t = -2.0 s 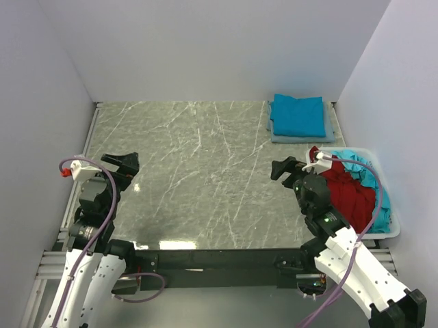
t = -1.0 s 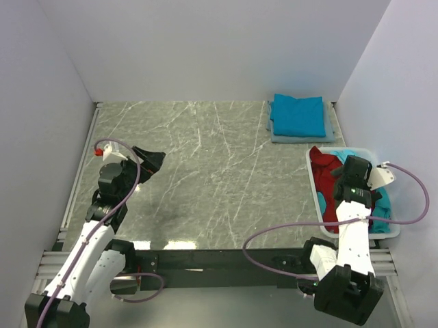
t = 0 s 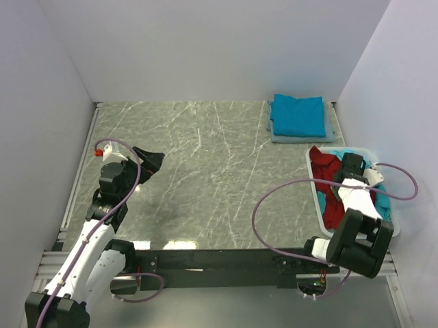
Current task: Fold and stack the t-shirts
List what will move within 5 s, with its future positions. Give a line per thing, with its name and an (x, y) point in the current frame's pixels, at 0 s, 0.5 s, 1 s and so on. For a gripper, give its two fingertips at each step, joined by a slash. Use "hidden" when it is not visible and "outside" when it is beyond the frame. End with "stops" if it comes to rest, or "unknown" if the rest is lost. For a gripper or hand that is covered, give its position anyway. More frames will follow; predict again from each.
red t-shirt: (343, 189) (346, 174) (350, 139) (266, 133) (213, 158) (205, 173) (205, 173) (205, 173) (205, 173) (205, 173) (200, 163)
robot's left gripper: (148, 165)/(162, 154) (147, 165)/(162, 153) (147, 166)/(161, 154) (146, 170)/(160, 158) (142, 178)/(156, 164) (158, 196)/(172, 183) (165, 194)/(177, 183) (175, 189)/(181, 183) (183, 186)/(183, 186) (180, 186)/(180, 186) (160, 158)/(160, 158)
robot's right gripper: (342, 197)/(342, 197) (360, 164)/(361, 165) (362, 130)/(363, 132) (276, 116)/(278, 116) (206, 159)/(223, 156) (226, 169)/(245, 166) (214, 174)/(231, 167) (200, 163)/(215, 154) (182, 172)/(192, 159) (184, 166)/(184, 166) (215, 129)/(215, 129)

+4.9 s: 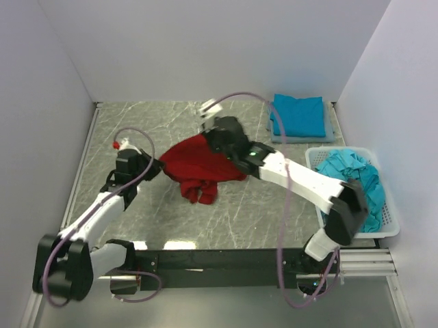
red t-shirt: (202, 166) (186, 144) (194, 150) (198, 165) (203, 179) (205, 187) (205, 187) (208, 192) (214, 207) (215, 210) (215, 210)
robot's left gripper: (164, 163)/(164, 163) (136, 126)/(136, 126) (101, 110)/(101, 110) (120, 57)/(120, 57) (162, 104)/(180, 95) (164, 145)/(180, 134) (163, 197)/(176, 184) (166, 199)/(179, 185) (182, 172)/(196, 162) (169, 164)/(186, 154) (134, 192)/(145, 175)
robot's right gripper: (207, 135)/(207, 135) (241, 112)/(241, 112) (286, 101)/(286, 101) (292, 64)/(292, 64) (266, 101)/(280, 102) (246, 124)/(264, 124) (213, 157)/(230, 155) (225, 176)/(242, 177) (216, 235)/(233, 231) (220, 201)/(239, 198) (248, 164)/(269, 169)

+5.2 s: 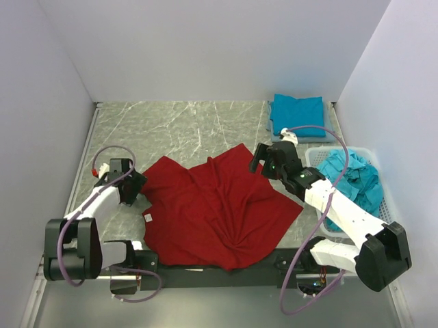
red t-shirt: (215, 210) (215, 210) (215, 210) (215, 210) (215, 210) (215, 210) (212, 200) (204, 167) (200, 138) (194, 181) (183, 196)
robot's left gripper: (134, 197)/(144, 182) (137, 183)/(141, 176) (142, 176)/(142, 176) (140, 171)/(140, 171) (141, 172)/(141, 172) (141, 172)/(141, 172) (136, 156)/(136, 156) (102, 98)/(102, 98) (21, 79)/(21, 79) outside (110, 59)/(110, 59)
robot's right gripper: (251, 164)/(271, 169) (253, 167)/(273, 172) (255, 164)/(276, 170) (240, 139)/(259, 142) (234, 149)/(248, 149) (240, 150)/(242, 150) (250, 136)/(250, 136) (284, 95)/(284, 95) (369, 91)/(369, 91) (389, 103)/(389, 103) (285, 80)/(285, 80)

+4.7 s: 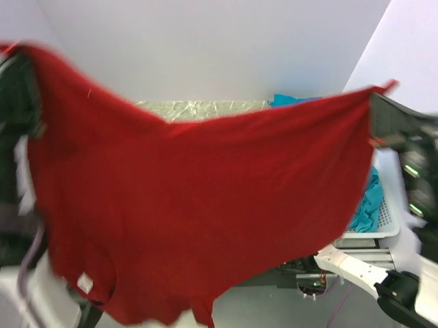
red t-shirt: (185, 195) (182, 197) (181, 198) (181, 198) (181, 198) (181, 197) (185, 184) (188, 167) (186, 161) stops
robot's left gripper: (23, 42)/(23, 42) (127, 102)/(140, 97) (126, 101)/(144, 92) (126, 153)/(142, 139) (124, 179)/(137, 161) (127, 169)/(141, 154) (140, 146)/(153, 133) (150, 122)/(163, 111) (151, 114)/(164, 105) (146, 152)/(160, 139) (139, 202)/(149, 184)
robot's right gripper: (367, 87)/(367, 87) (249, 108)/(252, 108) (236, 117)/(255, 118) (232, 150)/(251, 151) (227, 161)/(245, 162) (228, 156)/(247, 159) (240, 146)/(257, 150) (246, 132)/(263, 136) (245, 128)/(262, 131) (231, 161)/(251, 162) (238, 194)/(257, 196)

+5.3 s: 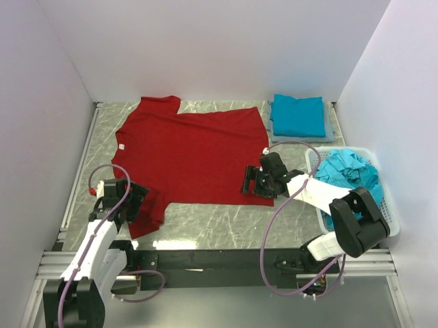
robot's left gripper: (138, 211)/(147, 191) (124, 207)/(134, 186) (122, 203)/(133, 182) (147, 225)/(159, 204) (144, 230)/(153, 209) (146, 218)/(146, 218) (146, 218)/(146, 218) (145, 216)/(145, 216) (143, 217)/(143, 217) (140, 216)/(140, 216) (141, 209)/(141, 209)
robot's right gripper: (242, 191)/(260, 195) (248, 187)/(267, 192) (250, 183)/(269, 187) (249, 183)/(268, 187) (249, 184)/(268, 188) (252, 184)/(271, 188) (265, 194)/(282, 201) (265, 198)/(271, 200) (271, 204)/(271, 204) (275, 212)/(275, 212) (274, 208)/(274, 208)

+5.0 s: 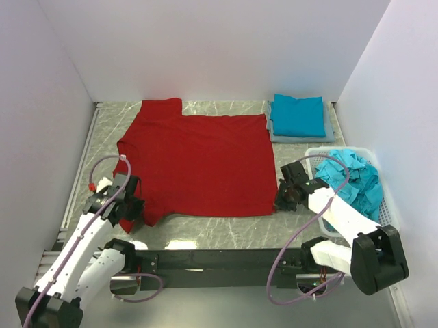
red t-shirt: (191, 166) (193, 159) (196, 151) (196, 148) (194, 147) (194, 146) (194, 146) (194, 146) (194, 146) (193, 147) (193, 151)
robot's left gripper: (141, 209)/(141, 209) (145, 184)/(145, 184) (153, 161)/(153, 161) (157, 151)/(157, 151) (152, 146)/(152, 146) (153, 141)/(153, 141) (144, 133)/(160, 125) (143, 168)/(158, 159) (132, 176)/(145, 163) (128, 182)/(141, 167) (125, 198)/(138, 179)
robot's right gripper: (274, 208)/(274, 208) (271, 189)/(271, 189) (272, 174)/(272, 174) (273, 166)/(273, 166) (271, 161)/(271, 161) (269, 155)/(270, 156) (263, 145)/(281, 152) (252, 161)/(270, 165) (251, 167)/(269, 170) (254, 173)/(272, 177) (262, 188)/(281, 192)

